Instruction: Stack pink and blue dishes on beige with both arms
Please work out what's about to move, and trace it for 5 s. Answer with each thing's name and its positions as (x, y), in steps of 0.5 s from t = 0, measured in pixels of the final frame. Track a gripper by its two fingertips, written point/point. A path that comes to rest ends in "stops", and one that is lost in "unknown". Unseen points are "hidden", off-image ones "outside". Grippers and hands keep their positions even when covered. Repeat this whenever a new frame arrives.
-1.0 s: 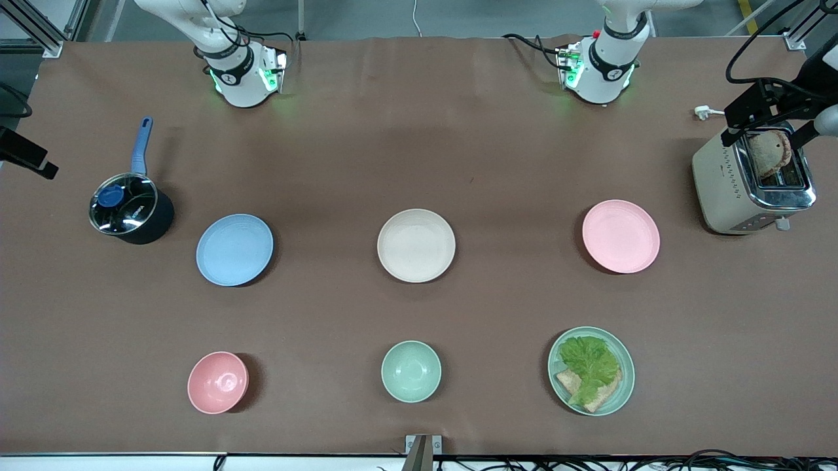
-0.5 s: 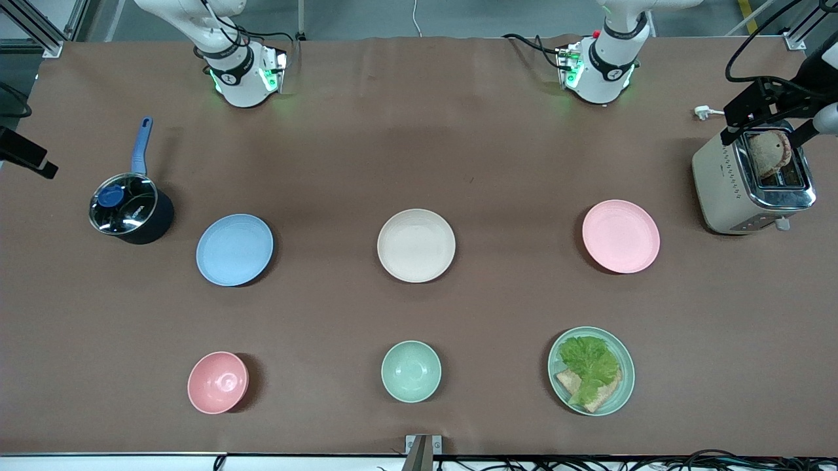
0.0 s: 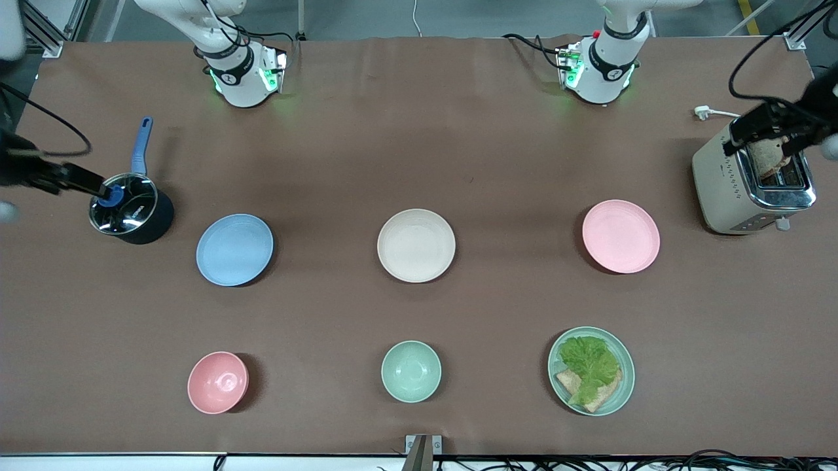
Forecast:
blue plate: (234, 250) (234, 250) (234, 250) (234, 250) (233, 250) (228, 250) (277, 255) (361, 248) (385, 246) (366, 246) (369, 243)
pink plate: (621, 235) (621, 235) (621, 235) (618, 235) (613, 236) (609, 240) (601, 229) (517, 230) (480, 245) (469, 244) (438, 241)
robot's left gripper: (728, 155)/(780, 156) (711, 210)/(751, 211) (668, 241)/(700, 243) (635, 251)/(663, 253) (635, 247)/(649, 248) (642, 245)/(644, 245) (655, 235)/(656, 235) (549, 230)/(550, 231) (519, 242)/(520, 242) (507, 239)/(509, 239) (473, 234)/(474, 234)
robot's right gripper: (65, 192)/(110, 197) (146, 233)/(182, 235) (187, 243)/(216, 241) (197, 245)/(220, 242) (208, 245)/(213, 244) (199, 244)/(200, 244) (234, 247)/(235, 248) (335, 241)/(337, 241) (352, 236)/(354, 237) (330, 237)/(332, 237) (333, 234)/(334, 234)

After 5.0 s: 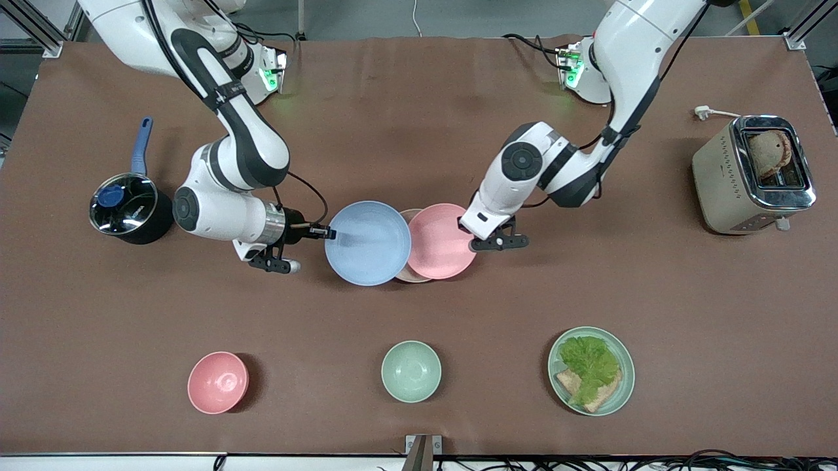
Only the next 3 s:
blue plate: (368, 243) (381, 236) (395, 228) (407, 230) (412, 238) stops
pink plate: (439, 241) (429, 242) (420, 244) stops
robot's left gripper: (476, 234)/(477, 234) (444, 227)/(452, 226) (463, 242)/(497, 237) (541, 248)/(584, 244) (629, 200)/(680, 200) (716, 113)/(774, 112) (727, 140)/(788, 138)
robot's right gripper: (332, 234)/(334, 235) (342, 225)/(344, 225) (353, 222)/(355, 222) (371, 223)/(374, 223) (363, 228)/(380, 227) (238, 235)/(277, 233) (73, 210)/(121, 218)

